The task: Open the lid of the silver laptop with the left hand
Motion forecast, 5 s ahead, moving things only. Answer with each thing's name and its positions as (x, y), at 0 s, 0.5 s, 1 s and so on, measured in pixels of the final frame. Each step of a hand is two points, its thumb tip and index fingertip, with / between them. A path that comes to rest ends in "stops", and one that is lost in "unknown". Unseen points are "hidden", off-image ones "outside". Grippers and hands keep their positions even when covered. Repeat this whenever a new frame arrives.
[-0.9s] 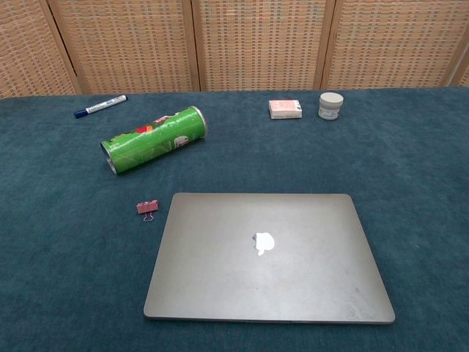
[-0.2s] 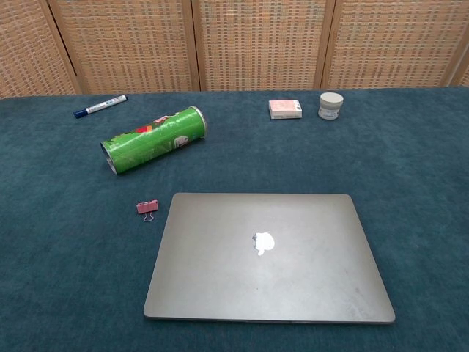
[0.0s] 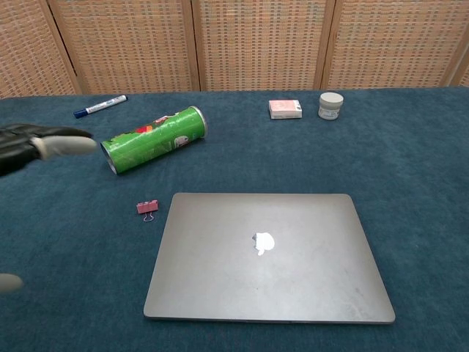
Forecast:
silver laptop: (266, 257) (266, 257) (266, 257) (266, 257) (271, 250) (274, 241) (279, 219) (279, 211) (277, 210) (278, 210) (279, 199)
left robot hand: (20, 282)/(95, 146) (180, 323)/(272, 213) (221, 329)/(313, 238) (241, 330)/(333, 251) (263, 316)/(340, 248) (273, 295)/(340, 238) (281, 232)/(350, 177) (279, 206)/(344, 150) (276, 202)/(338, 146) (278, 199)/(339, 142) (270, 154)/(325, 100)
right robot hand: outside outside outside outside outside outside outside (466, 257)/(415, 227) (407, 255)/(363, 237) (386, 260)/(346, 246) (388, 265)/(349, 252)

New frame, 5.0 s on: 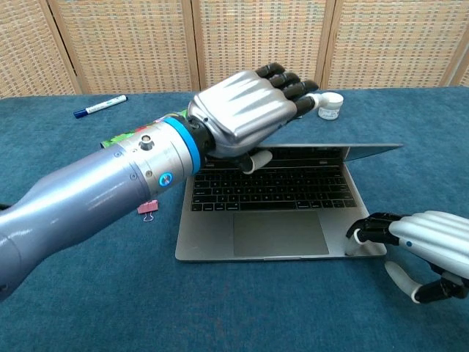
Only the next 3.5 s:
silver laptop: (279, 199) (278, 166) (275, 159) stops
left robot hand: (270, 154)/(325, 100) (234, 95)/(273, 37) (212, 76)/(243, 18) (206, 75)/(234, 17) (204, 69)/(235, 7) (166, 42)/(191, 0) (50, 33)/(66, 0) outside
right robot hand: (388, 265)/(349, 252) (391, 264)/(352, 252) (396, 260)/(357, 247) (395, 258)/(356, 246) (398, 243)/(358, 229) (419, 197)/(376, 179) outside outside

